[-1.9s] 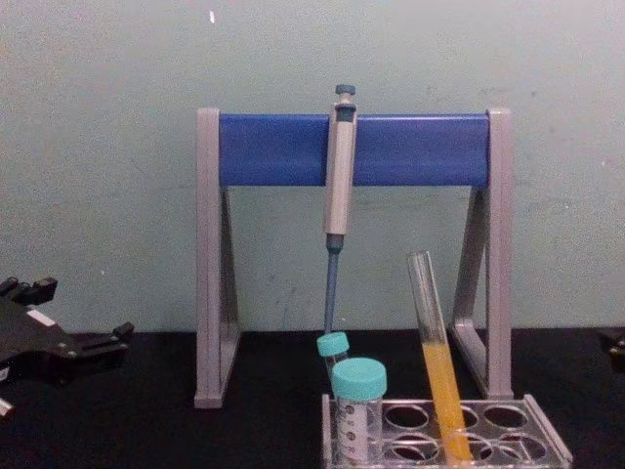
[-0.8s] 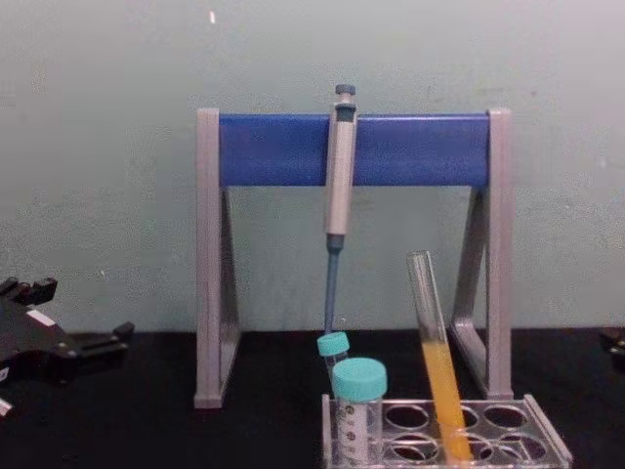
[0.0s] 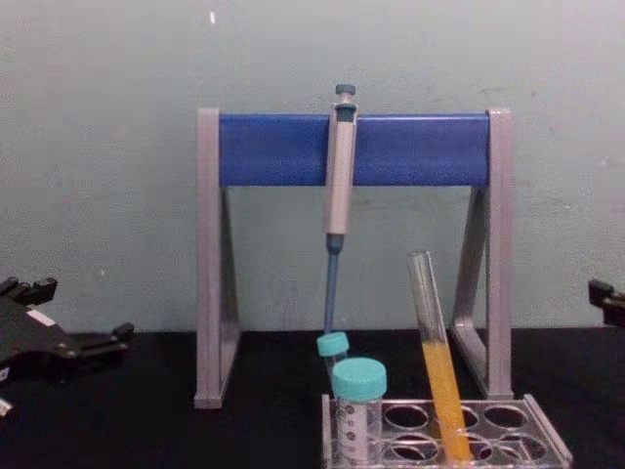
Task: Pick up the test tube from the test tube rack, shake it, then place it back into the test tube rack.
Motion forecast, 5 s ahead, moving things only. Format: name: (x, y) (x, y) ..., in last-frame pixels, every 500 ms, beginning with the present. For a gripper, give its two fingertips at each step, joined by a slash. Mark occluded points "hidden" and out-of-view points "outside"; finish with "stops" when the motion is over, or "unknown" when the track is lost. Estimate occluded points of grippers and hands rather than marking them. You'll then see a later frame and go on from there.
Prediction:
glass test tube with orange liquid: (439, 365) (439, 365) (439, 365) (439, 365) (439, 365) (439, 365) (439, 365) (441, 365) (442, 360) (446, 319) (481, 192)
robot's right gripper: (595, 289)/outside (533, 261)/(594, 219) (440, 308)/(494, 260) (405, 321)/(459, 284) (395, 329)/(449, 295) (396, 329)/(449, 294) (404, 322)/(440, 299) (419, 314)/(431, 306) (419, 314)/(431, 306) (426, 257)/(438, 251) (474, 130)/(487, 128)

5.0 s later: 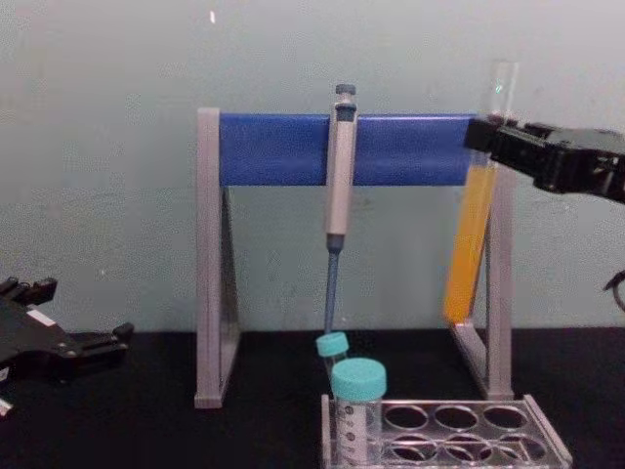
glass test tube with orange liquid: (481, 192) (486, 191) (477, 206) (474, 206) (475, 197) (475, 187) (511, 208) (571, 225) (540, 190) (531, 185) (534, 190)
robot's right gripper: (474, 130)/(487, 128) (480, 134)/(494, 130) (459, 137)/(471, 132) (520, 178)/(526, 172) (531, 156)/(542, 147) (478, 120)/(490, 114) (500, 133)/(506, 131) (569, 172)/(574, 165) (531, 128)/(543, 121) (476, 126)/(486, 123) (542, 161)/(547, 156)

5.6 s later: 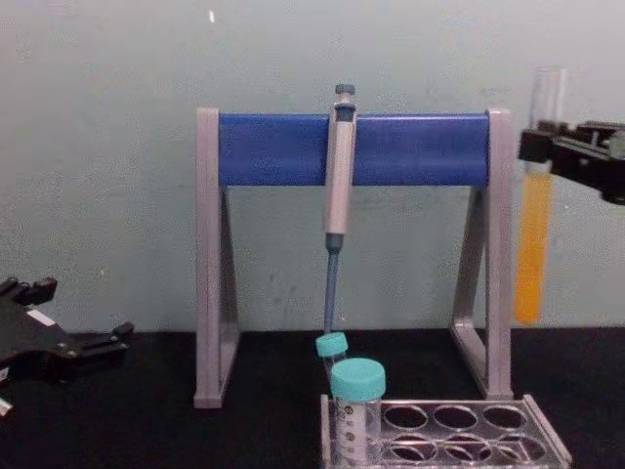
glass test tube with orange liquid: (537, 195) (488, 193) (532, 221) (521, 226) (485, 249) (466, 291) (456, 322) (453, 344) (451, 357) (450, 364) (449, 366)
robot's right gripper: (524, 141)/(535, 133) (468, 125)/(479, 120) (525, 170)/(532, 162) (509, 167)/(519, 160) (469, 188)/(479, 181) (448, 233)/(459, 225) (443, 263)/(454, 255) (436, 291)/(446, 282) (432, 309)/(443, 300) (432, 319)/(442, 310) (432, 320)/(442, 311)

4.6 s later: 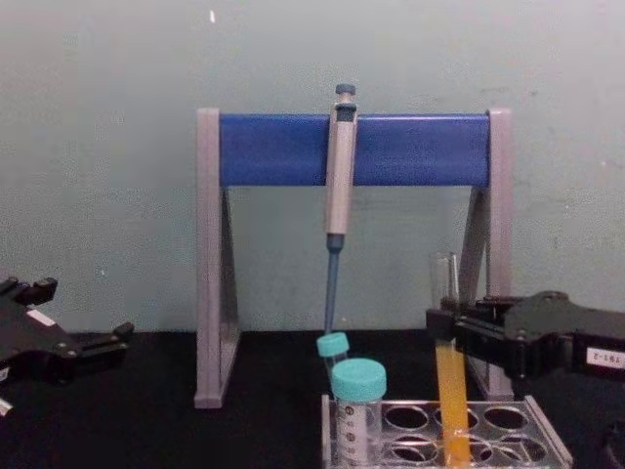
glass test tube with orange liquid: (450, 365) (449, 366) (444, 367) (435, 367) stops
robot's right gripper: (432, 320)/(442, 311) (432, 320)/(442, 311) (425, 323)/(444, 306) (414, 333)/(454, 298) (414, 323)/(458, 284) (504, 194)/(567, 179) (554, 325)/outside (557, 340)/outside stops

